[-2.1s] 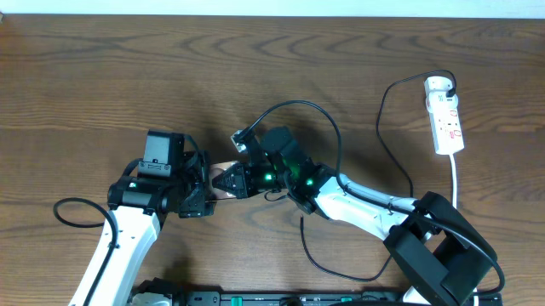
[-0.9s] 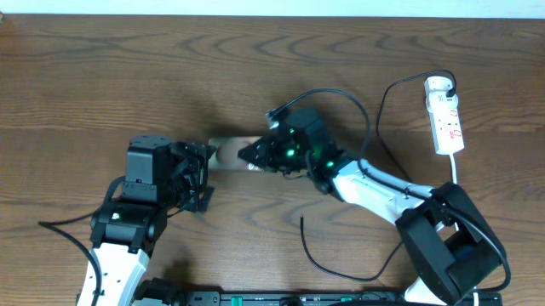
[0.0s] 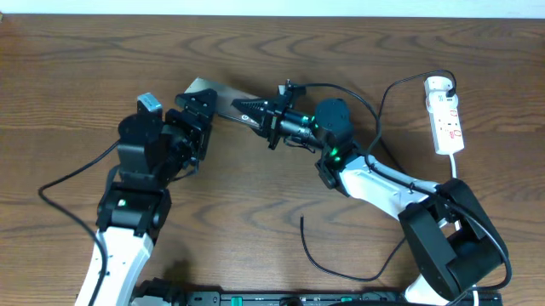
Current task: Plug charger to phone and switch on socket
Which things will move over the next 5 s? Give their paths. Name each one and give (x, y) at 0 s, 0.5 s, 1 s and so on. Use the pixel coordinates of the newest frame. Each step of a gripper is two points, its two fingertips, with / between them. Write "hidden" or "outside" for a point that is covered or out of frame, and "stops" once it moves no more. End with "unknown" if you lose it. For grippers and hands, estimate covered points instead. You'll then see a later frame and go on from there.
Galaxy smartphone: (224, 104) (222, 107) (220, 110) (217, 112) (217, 111) (217, 112) (214, 112) (202, 109) (170, 110) (149, 116) (171, 124)
robot's left gripper: (209, 121)/(215, 91) (207, 110)/(213, 81) (205, 107)/(208, 82) (206, 101)/(206, 89) (206, 96)/(206, 94) (206, 96)/(206, 94) (206, 97)/(206, 96) (197, 95)/(197, 94) (144, 94)/(143, 92) (146, 92)/(145, 91) (176, 102)/(176, 101)
robot's right gripper: (234, 106)/(233, 106) (229, 110)/(228, 111) (226, 112)/(226, 113) (224, 114)/(224, 115) (224, 114)/(224, 115) (224, 114)/(224, 115) (225, 103)/(223, 126) (225, 96)/(222, 131) (225, 99)/(224, 132) (241, 104)/(251, 120) (271, 112)/(306, 119)

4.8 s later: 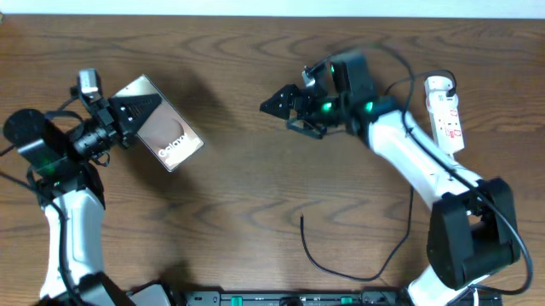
Galaxy smartphone: (158, 122) (190, 127) (191, 127) (192, 127) (184, 126) (177, 125) (172, 124) stops
robot's left gripper: (161, 99)/(161, 99) (198, 105)/(198, 105) (201, 106)/(201, 106) (200, 106)/(200, 105) (180, 102)/(179, 102) stops
robot's right gripper: (262, 108)/(285, 125) (279, 139)/(321, 135) (279, 185)/(319, 181) (286, 214)/(318, 214) (289, 224)/(320, 225) (286, 234)/(313, 234) (286, 237)/(310, 237) (289, 238)/(305, 238) (289, 231)/(306, 232) stops

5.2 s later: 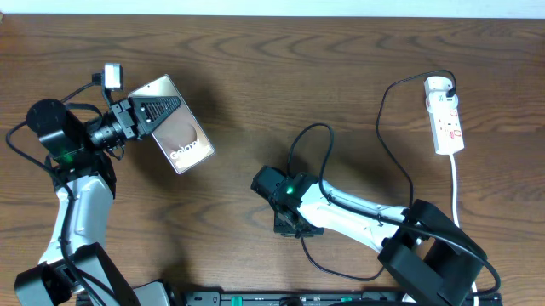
Galaxy smartphone: (172, 124) (172, 124) (172, 124) (172, 124) (179, 125) (189, 122) (197, 116) stops
black charger cable: (407, 178) (407, 178) (407, 177) (403, 175) (396, 174) (387, 173) (379, 172) (375, 171) (372, 169) stops
robot's left gripper: (179, 102)/(179, 102) (179, 102)/(179, 102) (179, 102)/(179, 102) (179, 102)/(179, 102) (180, 102)/(180, 102) (214, 108)/(214, 108) (209, 93)/(209, 93) (208, 92)/(208, 92) stops
robot's right gripper: (293, 229)/(301, 229) (297, 229)/(297, 229) (297, 227)/(297, 227) (281, 181)/(281, 181) (274, 172)/(274, 172) (251, 188)/(251, 188) (246, 183)/(246, 183) (241, 182)/(241, 182) (235, 178)/(235, 178) (232, 173)/(232, 173) (231, 171)/(231, 171)

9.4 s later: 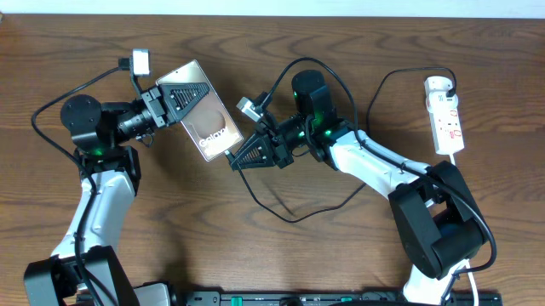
Galaxy smartphone: (199, 110) (201, 110) (202, 110) (203, 110) (204, 113) (206, 119) (197, 121) (171, 122) (152, 126) (170, 153) (178, 179)
black charger cable: (370, 166) (370, 166) (370, 166) (369, 166) (369, 166) (368, 167) (365, 167) (356, 167) (349, 167) (361, 173) (367, 176)
robot's left gripper: (207, 88)/(207, 88) (208, 88)/(208, 88) (212, 89)/(212, 89) (212, 90)/(213, 90) (212, 89)/(213, 89) (218, 98)/(218, 98) (216, 100)/(216, 100) (161, 92)/(161, 92) (157, 105)/(157, 105) (167, 136)/(167, 135) (172, 165)/(173, 164)
robot's right gripper: (233, 165)/(233, 165) (233, 165)/(233, 165) (233, 165)/(233, 165) (232, 164)/(232, 164) (231, 163)/(231, 163) (233, 164)/(227, 155) (237, 167)/(224, 151) (240, 163)/(228, 147) (269, 120)/(269, 121) (284, 137)/(305, 148) (304, 122)/(336, 126)

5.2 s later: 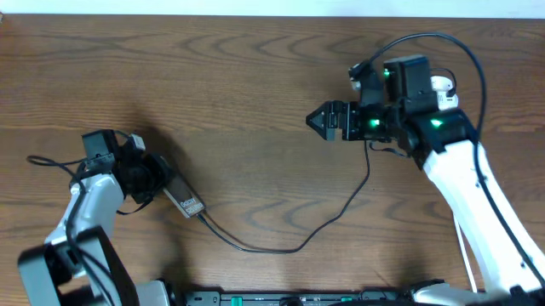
Galaxy smartphone: (177, 186) (180, 190) (189, 188) (198, 183) stops
robot's left gripper: (172, 173)/(172, 172) (176, 180)/(177, 179) (172, 184)/(183, 172) (170, 188)/(187, 170) (154, 172)/(178, 155) (156, 163)/(184, 154) stops
robot's right gripper: (309, 119)/(342, 120) (322, 122)/(359, 121) (323, 121)/(360, 121) (326, 125)/(365, 125) (364, 120)/(409, 128) (449, 109)/(487, 131) (456, 82)/(494, 91) (441, 98)/(475, 106) (424, 104)/(454, 111) stops

